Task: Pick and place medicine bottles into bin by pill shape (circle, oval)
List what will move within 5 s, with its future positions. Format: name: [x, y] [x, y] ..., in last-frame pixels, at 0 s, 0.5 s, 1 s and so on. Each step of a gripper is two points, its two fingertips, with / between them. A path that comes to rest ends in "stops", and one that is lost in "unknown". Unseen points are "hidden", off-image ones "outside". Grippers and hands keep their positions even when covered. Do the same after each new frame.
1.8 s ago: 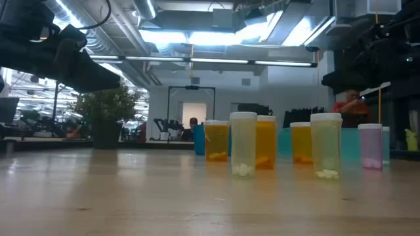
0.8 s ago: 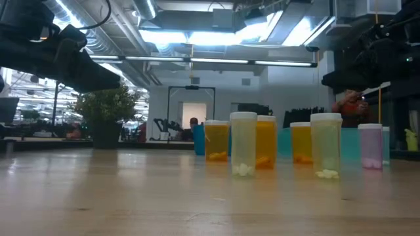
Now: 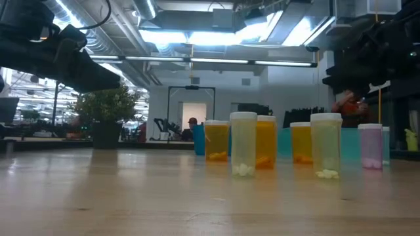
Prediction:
robot's left gripper: [120, 86]/[120, 80] [120, 86]/[120, 80] [119, 86]/[120, 80] [119, 86]/[120, 80] [120, 86]/[117, 75] [120, 86]/[117, 74] [120, 86]/[117, 74] [123, 67]/[117, 52] [131, 67]/[124, 54] [139, 59]/[128, 45] [139, 77]/[128, 69]
robot's right gripper: [330, 74]/[326, 83] [341, 34]/[334, 46] [354, 62]/[350, 72] [361, 85]/[358, 95] [349, 82]/[347, 92] stops

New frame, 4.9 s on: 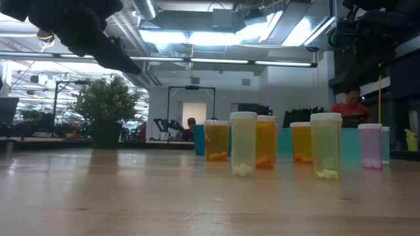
robot's left gripper: [140, 73]/[128, 64] [139, 90]/[130, 81] [143, 102]/[135, 95] [160, 109]/[155, 107] [164, 114]/[163, 112] [189, 106]/[191, 105] [194, 131]/[199, 133] [205, 137]/[212, 137] [215, 130]/[222, 129] [219, 133]/[225, 132] [220, 132]/[225, 132]

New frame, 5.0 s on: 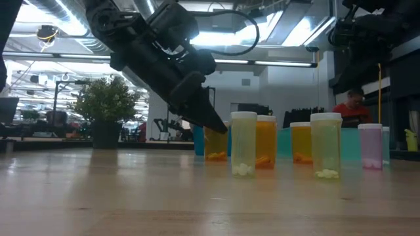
amber pill bottle: [216, 141] [221, 114] [227, 87] [228, 100] hidden hidden hidden hidden hidden hidden hidden
robot's left gripper: [220, 132]/[225, 132] [220, 130]/[224, 129] [232, 65]/[239, 62] [226, 99]/[232, 96] [236, 121]/[243, 119] [234, 127]/[240, 126] [229, 129]/[238, 129] [237, 87]/[246, 84] [239, 71]/[243, 65] [200, 77]/[195, 71] [189, 110]/[181, 108]

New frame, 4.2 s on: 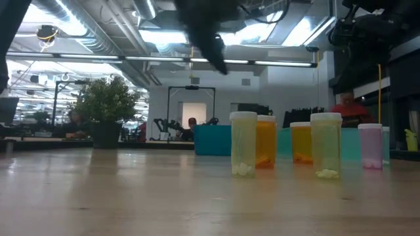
robot's left gripper: [225, 74]/[222, 69] [192, 88]/[186, 83] [194, 117]/[187, 116] [214, 121]/[212, 120] [219, 118]/[218, 117] [219, 118]/[218, 117] [219, 118]/[218, 117] [226, 113]/[225, 111] [225, 114]/[224, 112] [224, 134]/[221, 132] [241, 142]/[238, 141]

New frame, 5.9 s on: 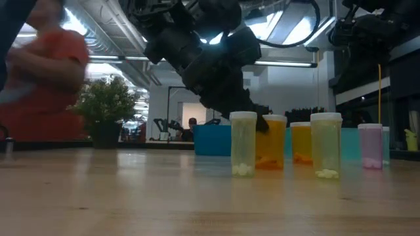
orange pill bottle: [270, 142] [274, 142] [274, 142] [274, 142] [274, 142] [274, 142] [274, 142] [274, 142] [274, 142] [271, 122] [264, 96]
robot's left gripper: [266, 133]/[265, 129] [277, 134]/[277, 130] [279, 132]/[278, 128] [278, 131]/[278, 128] [278, 131]/[278, 128] [278, 131]/[278, 128] [278, 131]/[278, 128] [278, 131]/[278, 128] [278, 131]/[278, 128] [278, 131]/[279, 129] [265, 77]/[266, 70]

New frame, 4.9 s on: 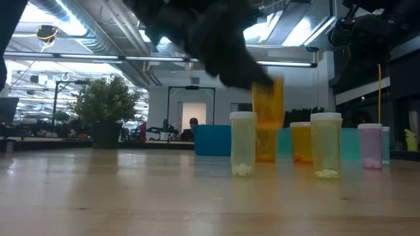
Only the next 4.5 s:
orange pill bottle: [268, 102] [244, 82] [223, 121] hidden hidden hidden hidden hidden hidden hidden
amber pill bottle: [265, 142] [265, 142] [265, 142] [265, 142] [265, 142] [265, 142] [265, 142] [265, 142] [272, 143] [277, 143]
robot's left gripper: [272, 93]/[273, 86] [243, 78]/[247, 76] [223, 122]/[228, 120] [225, 132]/[230, 131] [225, 130]/[231, 129] [235, 98]/[243, 90] [250, 87]/[256, 83] [227, 119]/[232, 118] [256, 137]/[264, 137] [272, 137]/[282, 137]

